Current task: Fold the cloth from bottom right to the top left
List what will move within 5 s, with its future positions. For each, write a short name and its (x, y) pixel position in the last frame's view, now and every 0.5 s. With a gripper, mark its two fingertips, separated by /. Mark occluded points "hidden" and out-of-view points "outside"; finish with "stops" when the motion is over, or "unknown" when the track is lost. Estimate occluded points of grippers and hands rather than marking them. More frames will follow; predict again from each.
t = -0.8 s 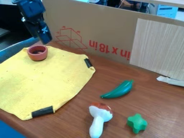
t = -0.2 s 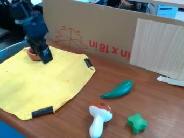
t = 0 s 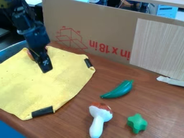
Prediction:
yellow cloth: (40, 80) (40, 80) (40, 80) (40, 80) (40, 80) (40, 78) (40, 75) (41, 72) (43, 67) (43, 62) (41, 57)
black robot gripper: (48, 71)/(38, 62) (46, 89)/(38, 78) (44, 105)/(38, 93) (42, 114)/(38, 101) (41, 119)/(39, 109) (41, 113)/(39, 105) (41, 101)/(39, 95) (41, 85)/(39, 81) (46, 56)/(43, 54) (49, 41)/(45, 41) (44, 34)/(40, 35)

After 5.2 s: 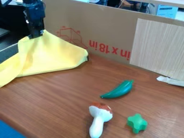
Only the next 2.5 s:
yellow cloth: (41, 57) (39, 57) (38, 57) (37, 57) (37, 59) (37, 60)
black robot gripper: (40, 35)/(36, 35) (39, 35)/(35, 35) (38, 35)/(34, 34) (38, 34)/(34, 32) (40, 33)/(33, 30) (41, 32)/(32, 28)

